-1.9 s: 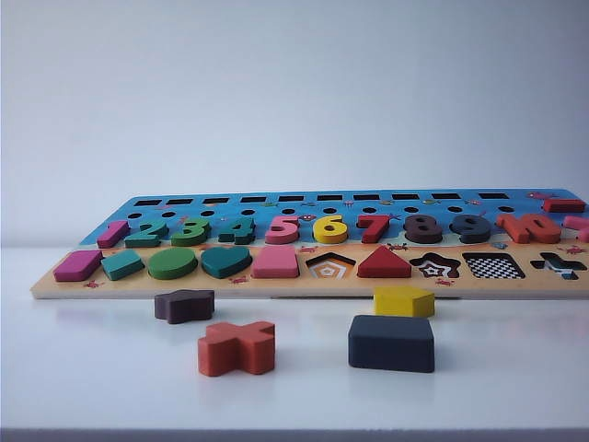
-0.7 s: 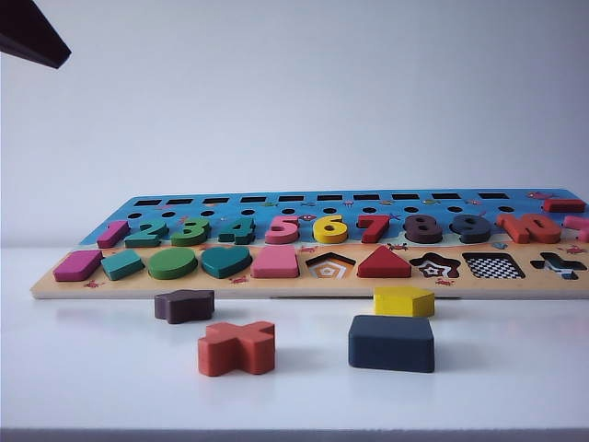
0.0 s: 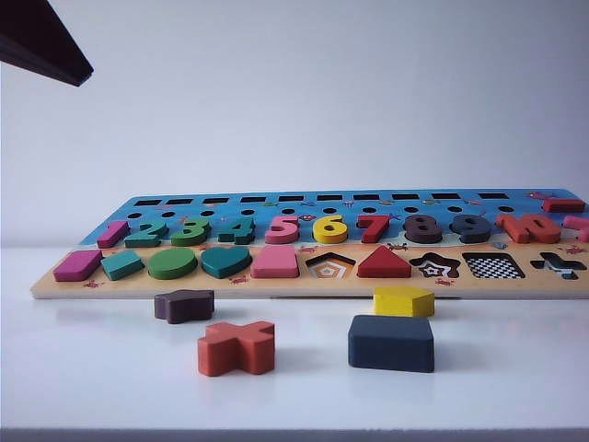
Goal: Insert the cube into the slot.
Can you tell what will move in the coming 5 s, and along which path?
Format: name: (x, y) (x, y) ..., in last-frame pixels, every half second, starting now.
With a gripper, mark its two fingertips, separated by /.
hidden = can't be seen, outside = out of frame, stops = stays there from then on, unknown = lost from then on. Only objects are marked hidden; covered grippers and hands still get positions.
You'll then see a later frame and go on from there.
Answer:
robot's left gripper: (90, 81)/(90, 81) (85, 92)/(85, 92) (76, 120)/(76, 120) (72, 126)/(72, 126) stops
robot's right gripper: outside outside (536, 86)/(536, 86) (493, 33)/(521, 63) (439, 71)/(552, 142) (346, 153)/(481, 219) (318, 258)/(444, 297) (294, 281)/(416, 317) (322, 301)/(447, 330) (330, 325)/(445, 350) (339, 342)/(429, 361)

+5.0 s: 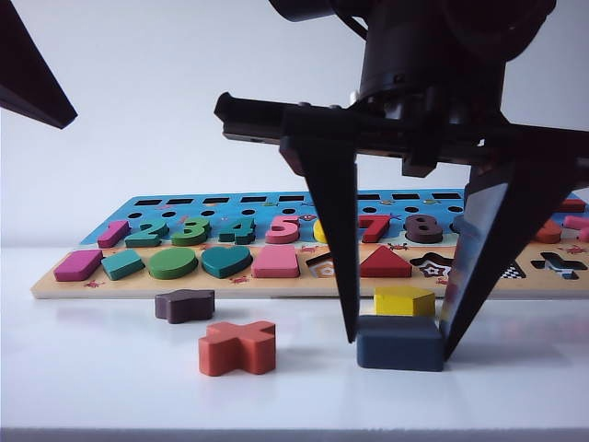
dark blue square block: (400, 343) (401, 342) (412, 274) (464, 201) (498, 198) (493, 224) (499, 239) (500, 244) (496, 243) (493, 251) (496, 252)
robot's right gripper: (340, 343)/(428, 361) (346, 343)/(421, 359) (365, 268)/(429, 282) (431, 202)/(482, 206) (468, 203)/(515, 205) (460, 226)/(506, 229) (453, 231)/(500, 236) (462, 245)/(509, 250) (465, 243)/(511, 248) (463, 254)/(508, 258) (467, 254)/(513, 258)

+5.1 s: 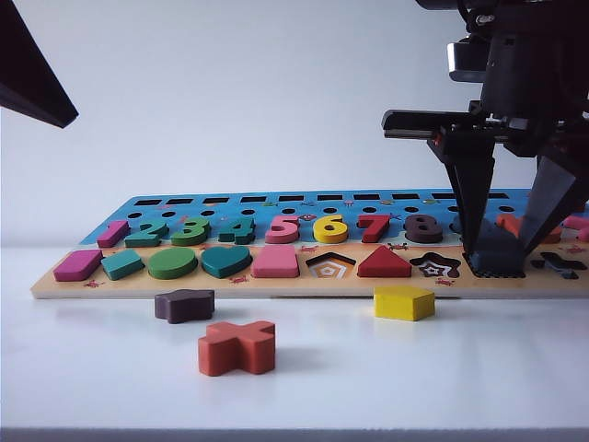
robot's right gripper: (467, 254)/(513, 258) (475, 258)/(521, 262) (462, 255)/(507, 260) (471, 266)/(517, 271) (473, 266)/(519, 271) (469, 261)/(514, 267) (469, 262)/(513, 266) (456, 258)/(518, 265) (443, 150)/(492, 167) (441, 47)/(441, 47) (529, 53)/(529, 53)

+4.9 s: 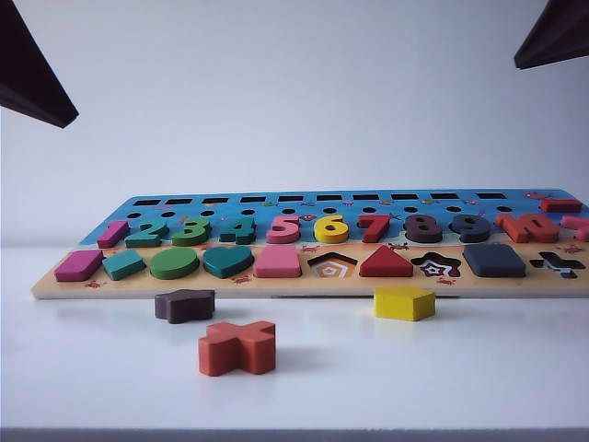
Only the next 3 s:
robot's left gripper: (74, 125)/(74, 125) (84, 117)/(84, 117) (90, 110)/(90, 110) (56, 68)/(56, 68) outside outside outside
robot's right gripper: (518, 55)/(518, 55) outside outside outside outside stops

